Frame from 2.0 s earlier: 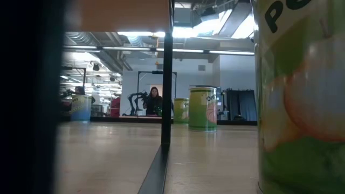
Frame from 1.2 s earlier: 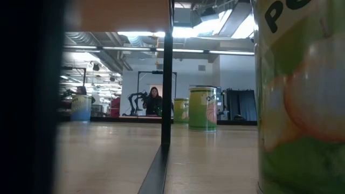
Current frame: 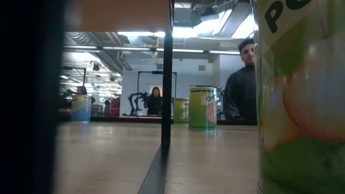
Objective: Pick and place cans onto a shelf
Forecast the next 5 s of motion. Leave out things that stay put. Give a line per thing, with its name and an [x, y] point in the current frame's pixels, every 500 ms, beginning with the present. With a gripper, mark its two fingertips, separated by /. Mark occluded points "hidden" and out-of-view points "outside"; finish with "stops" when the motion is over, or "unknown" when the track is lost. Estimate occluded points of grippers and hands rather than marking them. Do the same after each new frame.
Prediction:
left gripper: outside outside outside outside [78, 36]/[82, 36] [77, 46]/[82, 46] [82, 53]/[86, 53] stops
right gripper: outside outside outside outside outside [245, 18]/[244, 16] [233, 33]/[231, 31] [220, 47]/[218, 41] [206, 74]/[203, 70] [205, 90]/[202, 86] [207, 94]/[205, 92]

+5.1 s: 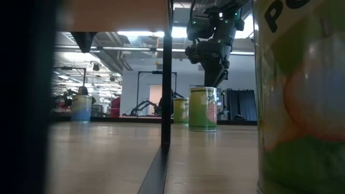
green can labelled Oranges: [203, 109] [202, 107] [202, 105] [198, 85] [183, 37] [170, 24] [161, 29] [158, 62] [141, 66] [139, 67] [143, 70]
left gripper: [84, 52]/[88, 52] [84, 51]/[88, 51] [84, 49]/[88, 49] [80, 42]/[84, 42] [73, 35]/[76, 35] [70, 34]/[73, 34] [68, 34]/[72, 34] [68, 34]/[72, 34] outside outside outside
right gripper: [208, 95]/[206, 93] [206, 92]/[204, 91] [205, 89]/[203, 88] [203, 69]/[201, 67] [191, 20]/[189, 18] [178, 5]/[175, 4] [166, 9]/[164, 8] [162, 42]/[160, 40] [149, 50]/[146, 48] [147, 52]/[145, 50] [150, 56]/[148, 54]

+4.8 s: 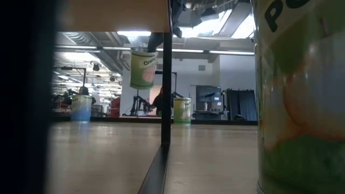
green can labelled Oranges: [143, 70] [143, 70] [147, 68] [148, 66] [149, 65] [149, 64] [146, 66] [142, 68] [127, 57] [118, 51] hidden
left gripper: outside outside [128, 43]/[130, 40] [132, 49]/[135, 46] [136, 54]/[139, 51] [137, 56]/[141, 53] [134, 56]/[138, 54] [130, 57]/[134, 55] [114, 43]/[118, 42] [105, 36]/[108, 34] outside
right gripper: [150, 56]/[148, 54] [150, 56]/[148, 54] [155, 53]/[153, 52] [154, 52]/[151, 50] [153, 50]/[150, 48] [153, 49]/[149, 47] [149, 45]/[146, 43] [146, 40]/[143, 39] outside outside outside

